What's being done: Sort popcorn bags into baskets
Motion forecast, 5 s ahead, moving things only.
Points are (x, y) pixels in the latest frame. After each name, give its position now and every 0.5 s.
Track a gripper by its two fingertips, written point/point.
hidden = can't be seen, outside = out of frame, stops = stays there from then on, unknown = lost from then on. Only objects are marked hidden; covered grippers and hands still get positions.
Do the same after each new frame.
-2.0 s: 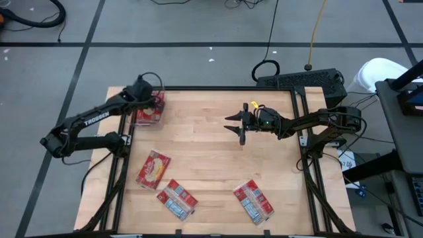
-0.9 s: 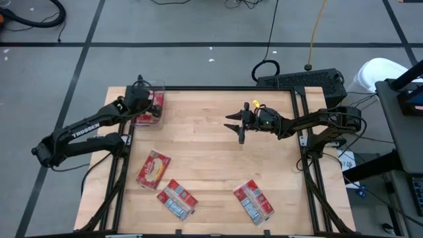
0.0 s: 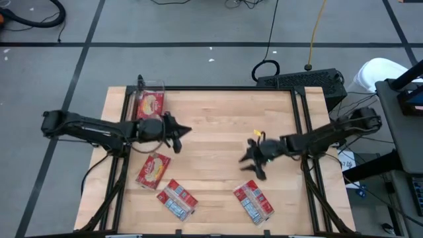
red popcorn bag: (254, 202) (252, 198) (249, 186) (245, 174) (244, 173) (243, 171) (239, 166) (236, 159) (233, 152) (232, 145) (230, 137)
robot's left gripper: (191, 128)/(191, 129) (204, 143)/(204, 144) (205, 145)/(205, 146) (204, 147)/(205, 148) (204, 145)/(205, 146) (204, 145)/(205, 145) (212, 149)/(213, 151) (227, 160)/(227, 171) (231, 154)/(232, 164) (235, 146)/(235, 147) (229, 133)/(230, 133)
robot's right gripper: (240, 169)/(238, 162) (257, 198)/(255, 190) (245, 177)/(245, 170) (245, 172)/(245, 165) (258, 190)/(255, 177) (253, 184)/(251, 178) (247, 178)/(247, 177) (242, 166)/(242, 166) (240, 157)/(240, 157) (239, 146)/(239, 145) (245, 136)/(246, 131)

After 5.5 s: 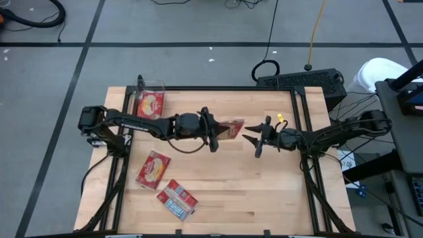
red popcorn bag: (229, 130) (231, 127) (232, 126) (232, 114) (230, 109) (226, 106) (222, 105) (202, 100) (177, 97) (157, 97) (147, 99)
robot's left gripper: (228, 126)/(229, 127) (231, 124)/(231, 125) (231, 123)/(232, 125) (218, 119)/(220, 128) (216, 109)/(218, 116) (220, 110)/(221, 118) (219, 110)/(219, 111) (198, 104)/(199, 104) (170, 98)/(170, 99) (153, 99)/(153, 99) (140, 104)/(140, 104)
robot's right gripper: (243, 135)/(245, 129) (239, 135)/(239, 127) (237, 129)/(237, 128) (240, 117)/(240, 117) (242, 107)/(242, 107) (235, 109)/(235, 109) (235, 109)/(235, 107) (231, 114)/(232, 110) (230, 125)/(230, 120) (230, 131)/(230, 126) (230, 136)/(229, 131)

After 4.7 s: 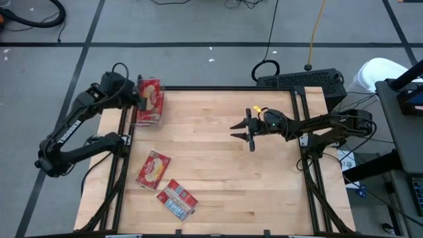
red popcorn bag: (149, 97) (145, 100) (143, 102) (145, 105) (146, 106) (147, 106) stops
robot's left gripper: (145, 99)/(146, 99) (140, 104)/(141, 104) (139, 104)/(140, 104) (134, 102)/(138, 104) (134, 103)/(139, 104) (137, 101)/(142, 103) (148, 102)/(148, 103) (153, 104)/(153, 104) (155, 101)/(155, 101) (172, 118)/(172, 118) (186, 140)/(186, 140)
robot's right gripper: (230, 134)/(230, 129) (230, 137)/(229, 132) (230, 138)/(230, 133) (230, 138)/(230, 133) (230, 138)/(230, 133) (230, 138)/(230, 133) (230, 140)/(229, 135) (230, 140)/(229, 135) (230, 140)/(229, 135) (229, 147)/(228, 142) (220, 174)/(219, 168)

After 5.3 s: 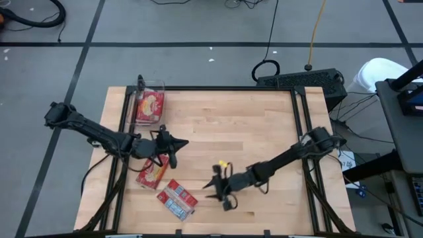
red popcorn bag: (177, 200) (177, 200) (177, 199) (176, 196) (178, 182) (178, 172) (177, 162) (178, 151) (181, 142) (191, 139) (197, 137)
robot's left gripper: (189, 142)/(189, 142) (191, 143)/(191, 144) (194, 149)/(194, 149) (191, 159)/(192, 160) (180, 176)/(180, 177) (178, 173)/(179, 186) (178, 160)/(181, 171) (183, 151)/(183, 152) (181, 137)/(182, 139) (193, 138)/(193, 139) (199, 137)/(199, 137)
robot's right gripper: (205, 195)/(203, 187) (197, 213)/(193, 202) (194, 211)/(191, 201) (192, 199)/(192, 198) (191, 186)/(191, 186) (189, 171)/(189, 171) (186, 160)/(186, 160) (188, 147)/(188, 146) (208, 138)/(208, 132) (212, 143)/(212, 135) (211, 139)/(211, 131)

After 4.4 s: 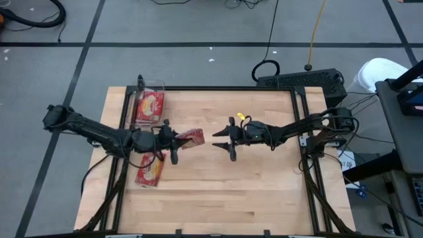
red popcorn bag: (190, 139) (196, 137) (200, 134) (201, 130) (202, 129) (203, 128) (203, 124) (182, 111) (160, 98) (153, 97) (148, 100)
robot's left gripper: (191, 137)/(191, 138) (198, 138)/(198, 139) (200, 132)/(200, 133) (200, 129)/(201, 131) (195, 124)/(197, 132) (195, 124)/(197, 130) (195, 124)/(195, 126) (173, 108)/(174, 109) (152, 98)/(152, 98) (150, 100)/(151, 100) (141, 101)/(142, 101)
robot's right gripper: (212, 143)/(212, 135) (211, 139)/(211, 130) (208, 141)/(208, 133) (202, 132)/(202, 130) (203, 127)/(203, 126) (204, 129)/(204, 128) (206, 126)/(206, 124) (212, 125)/(212, 120) (215, 128)/(215, 123) (218, 130)/(218, 125) (220, 132)/(220, 127)

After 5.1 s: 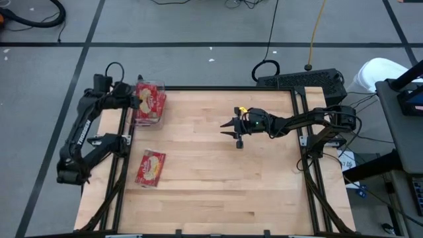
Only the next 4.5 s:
robot's left gripper: (141, 101)/(142, 101) (138, 104)/(139, 104) (136, 104)/(139, 104) (135, 104)/(140, 104) (134, 92)/(139, 94) (142, 96)/(146, 99) (159, 90)/(161, 92) (169, 99)/(169, 99) (174, 101)/(174, 101) (166, 99)/(166, 99)
robot's right gripper: (220, 132)/(220, 127) (220, 132)/(220, 127) (220, 132)/(220, 127) (220, 131)/(220, 127) (205, 110)/(205, 107) (170, 95)/(170, 95) (168, 95)/(168, 95) (180, 104)/(180, 104) (202, 100)/(202, 100) (200, 98)/(200, 98)

